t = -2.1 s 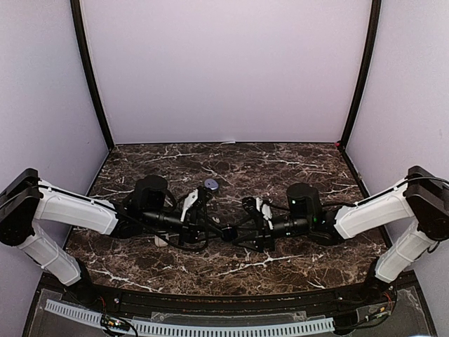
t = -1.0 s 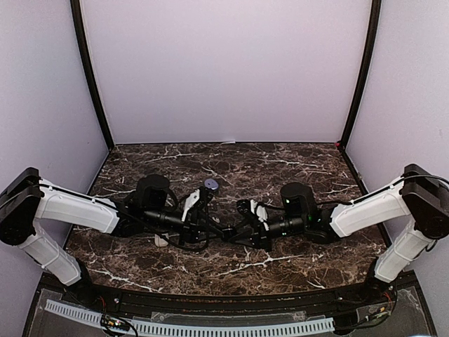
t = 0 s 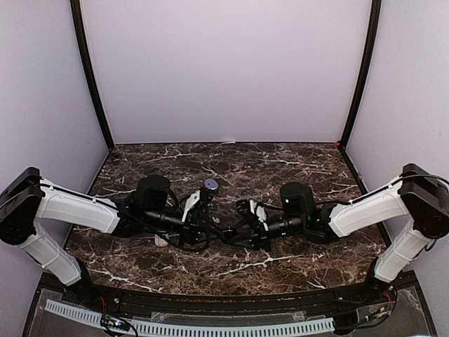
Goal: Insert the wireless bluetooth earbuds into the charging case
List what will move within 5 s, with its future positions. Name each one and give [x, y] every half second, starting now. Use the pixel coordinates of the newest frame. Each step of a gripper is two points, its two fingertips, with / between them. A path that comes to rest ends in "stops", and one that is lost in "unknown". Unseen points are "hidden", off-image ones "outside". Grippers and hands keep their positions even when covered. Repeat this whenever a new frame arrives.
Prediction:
black charging case: [229, 235] [229, 236] [231, 231] [234, 226] [232, 219] [228, 218] [228, 221] [229, 225] stops
robot's left gripper: [221, 230]/[221, 235] [221, 224]/[222, 238] [212, 212]/[216, 233] [196, 202]/[205, 211] [197, 222]/[203, 224] [208, 228]/[211, 222] [212, 233]/[213, 222] [216, 231]/[216, 221] [216, 233]/[216, 223] [219, 237]/[219, 227] [220, 241]/[222, 230]
robot's right gripper: [229, 244]/[228, 234] [229, 243]/[229, 236] [232, 239]/[232, 232] [237, 232]/[236, 223] [236, 222]/[236, 214] [231, 221]/[231, 213] [232, 224]/[231, 218] [233, 229]/[232, 224] [233, 229]/[232, 224] [233, 232]/[231, 227] [230, 230]/[228, 225]

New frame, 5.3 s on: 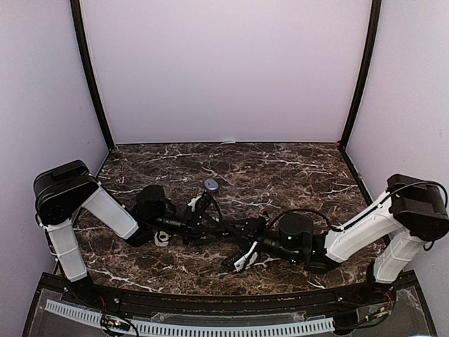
black charging case: [227, 228] [226, 227] [224, 224] [219, 212] [218, 207] [219, 206] [220, 206] [221, 207] [222, 210] [222, 213] [226, 215]
robot's left gripper: [221, 238]/[222, 229] [222, 233]/[222, 229] [221, 228]/[220, 224] [214, 217]/[213, 213] [212, 211]/[211, 207] [210, 208]/[210, 206] [216, 211]/[215, 210] [217, 212]/[217, 211] [219, 214]/[218, 213] [220, 216]/[219, 216] [219, 218]/[219, 219]
robot's right gripper: [226, 230]/[225, 225] [226, 233]/[224, 223] [233, 240]/[228, 223] [239, 245]/[236, 222] [230, 240]/[242, 202] [236, 213]/[250, 193] [228, 219]/[236, 213] [229, 210]/[233, 210] [225, 208]/[229, 208] [226, 205]/[228, 205] [229, 207]/[231, 206]

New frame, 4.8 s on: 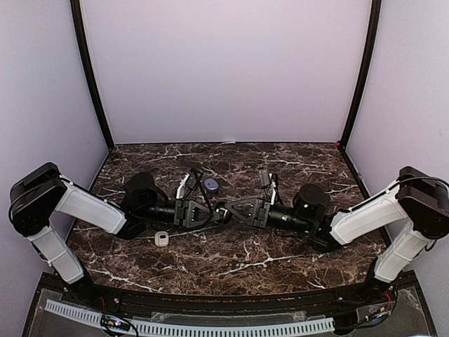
black charging case: [222, 213] [230, 217] [237, 223] [237, 227] [238, 230] [238, 233] [236, 235] [232, 237] stops
robot's left gripper: [220, 217]/[219, 217] [216, 219]/[216, 220] [201, 209]/[206, 214] [198, 212]/[201, 228] [199, 205]/[203, 229] [204, 211]/[208, 230] [223, 229]/[222, 249] [226, 231]/[223, 250] [227, 234]/[224, 248] [226, 235]/[225, 245] [226, 235]/[226, 242]
robot's right gripper: [227, 206]/[228, 205] [234, 211]/[235, 210] [241, 216]/[243, 213] [235, 221]/[237, 217] [233, 224]/[235, 220] [236, 230]/[237, 225] [227, 234]/[228, 229] stops

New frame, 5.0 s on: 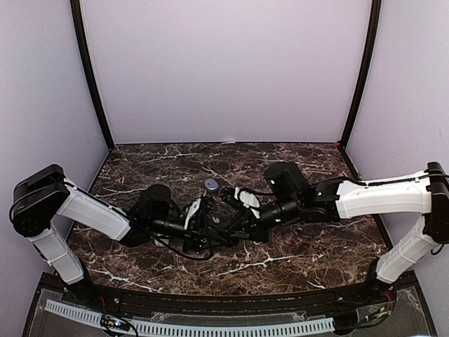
black charging case: [229, 239] [229, 237] [227, 237] [224, 236] [216, 230] [208, 224] [199, 216] [182, 204] [165, 191] [161, 190] [182, 210]
robot's left gripper: [226, 235]/[225, 242] [223, 236]/[222, 243] [220, 236]/[219, 243] [217, 237]/[217, 243] [217, 236]/[217, 242] [212, 231]/[212, 237] [192, 217]/[192, 222] [172, 197]/[173, 201] [152, 185]/[154, 186] [154, 190]/[155, 191] [178, 213]/[178, 217]
robot's right gripper: [226, 236]/[226, 230] [232, 229]/[234, 222] [243, 220]/[246, 214] [244, 220]/[248, 210] [236, 241]/[239, 222] [236, 232]/[240, 217] [244, 216]/[253, 204] [236, 225]/[247, 214] [194, 244]/[206, 230] [206, 240]/[219, 227] [249, 215]/[262, 208]

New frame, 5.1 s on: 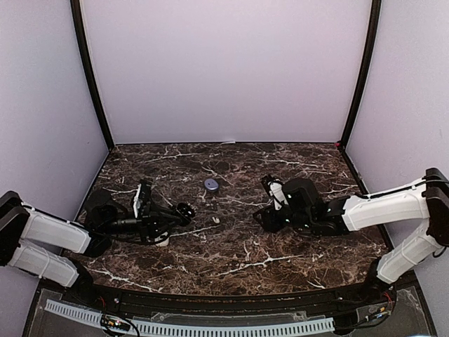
black charging case: [184, 213] [190, 216] stops
robot's left gripper: [179, 215]/[179, 219] [187, 224]/[186, 229] [186, 219]/[185, 224] stops
robot's right gripper: [254, 215]/[267, 208] [269, 213]/[279, 210] [261, 212]/[270, 209] [263, 210]/[271, 208] [264, 211]/[272, 208] [267, 210]/[272, 208] [276, 217]/[281, 215] [264, 239]/[270, 237] [251, 238]/[263, 235] [272, 221]/[284, 218] [279, 232]/[288, 230]

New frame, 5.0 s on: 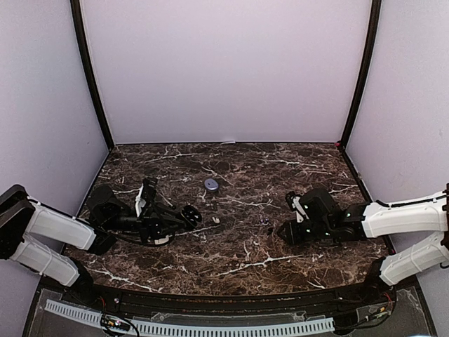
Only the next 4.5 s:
robot's right gripper: [279, 232]/[288, 230] [279, 235]/[286, 233] [281, 241]/[281, 241] [282, 236]/[282, 236] [281, 223]/[281, 223] [273, 215]/[273, 215] [271, 221]/[271, 221] [273, 228]/[273, 228] [268, 237]/[268, 237] [272, 239]/[272, 238]

